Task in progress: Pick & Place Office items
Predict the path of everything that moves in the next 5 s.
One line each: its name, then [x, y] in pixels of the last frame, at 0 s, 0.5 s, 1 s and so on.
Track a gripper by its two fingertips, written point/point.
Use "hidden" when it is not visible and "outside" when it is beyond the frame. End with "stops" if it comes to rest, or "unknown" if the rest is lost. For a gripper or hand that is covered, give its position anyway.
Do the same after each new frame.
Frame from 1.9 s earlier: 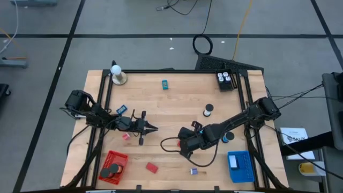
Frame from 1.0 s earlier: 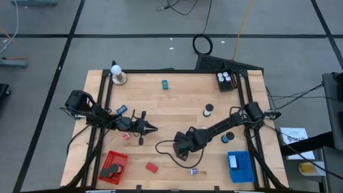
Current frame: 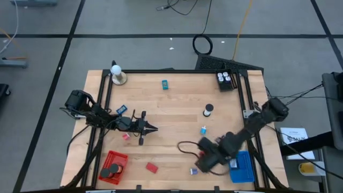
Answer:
robot's right gripper: [203, 158]/[207, 154] [235, 161]/[241, 159] [239, 162]/[245, 160] [240, 163]/[248, 160] [241, 167]/[246, 164] [244, 173]/[244, 173] [244, 172]/[244, 172] [244, 171]/[244, 171] [246, 173]/[246, 173] [226, 157]/[226, 157] [213, 124]/[215, 122]

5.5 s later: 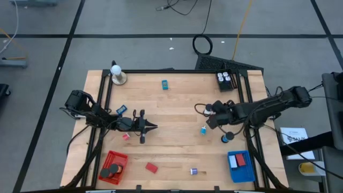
white bottle with black cap: [208, 110] [208, 110] [198, 116] [183, 125] [161, 137] [156, 138] stops
robot's left gripper: [158, 126]/[158, 127] [158, 126]/[158, 128] [157, 126]/[157, 127] [149, 120]/[149, 121] [149, 119]/[149, 121] [149, 119]/[149, 121] [149, 120]/[150, 121] [151, 122]/[151, 122] [153, 122]/[154, 127] [157, 127]/[158, 141] [158, 129]/[158, 141]
robot's right gripper: [211, 114]/[217, 108] [203, 111]/[209, 104] [201, 110]/[205, 106] [177, 127]/[179, 121] [158, 137]/[159, 130] [153, 140]/[153, 133] [153, 142]/[153, 131] [175, 128]/[175, 126] [184, 124]/[184, 124] stops

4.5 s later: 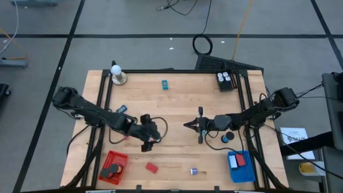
white bottle with black cap: [156, 137] [156, 137] [158, 137] [129, 144] [112, 155] [111, 160] [112, 161] [113, 160] [113, 159] hidden hidden
robot's left gripper: [157, 127]/[158, 141] [158, 129]/[158, 141] [158, 132]/[158, 140] [129, 137]/[129, 146] [114, 149]/[114, 157] [113, 153]/[113, 162] [113, 156]/[114, 164] [115, 150]/[116, 158] [115, 148]/[119, 155] [112, 150]/[116, 157] [110, 152]/[116, 161]

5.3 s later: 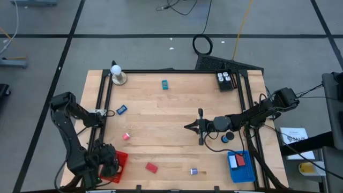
robot's left gripper: [111, 148]/[115, 158] [117, 143]/[118, 146] [119, 150]/[119, 150] [118, 153]/[118, 153] [116, 158]/[116, 158] [117, 159]/[117, 159] [116, 159]/[116, 159] [115, 161]/[115, 161] [117, 160]/[117, 160] [128, 139]/[128, 140] [123, 128]/[127, 135]

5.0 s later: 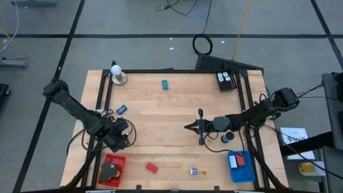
pink thread spool: [126, 136] [125, 136] [126, 136] [134, 133] [152, 131] [160, 132] [163, 134] [163, 135] hidden hidden hidden
robot's left gripper: [123, 128]/[127, 135] [121, 129]/[127, 137] [121, 133]/[125, 139] [140, 129]/[141, 133] [156, 126]/[156, 131] [162, 131]/[160, 135] [163, 133]/[162, 137] [163, 133]/[161, 138] [164, 127]/[161, 138] [160, 124]/[158, 133] [159, 127]/[158, 132]
robot's right gripper: [184, 127]/[184, 127] [184, 127]/[184, 127] [184, 127]/[184, 127] [184, 127]/[184, 127] [180, 125]/[181, 122] [169, 134]/[167, 125] [163, 139]/[160, 130] [162, 138]/[160, 133] [164, 138]/[163, 133] [190, 112]/[192, 108] [203, 101]/[207, 98]

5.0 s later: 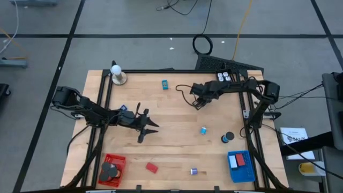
robot's right gripper: [203, 101]/[207, 98] [201, 99]/[206, 93] [200, 101]/[203, 94] [201, 102]/[203, 97] [206, 94]/[209, 91] [224, 83]/[227, 81] [221, 84]/[225, 83] [220, 83]/[224, 82] [219, 84]/[223, 83] [219, 82]/[225, 80] [227, 82]/[229, 81]

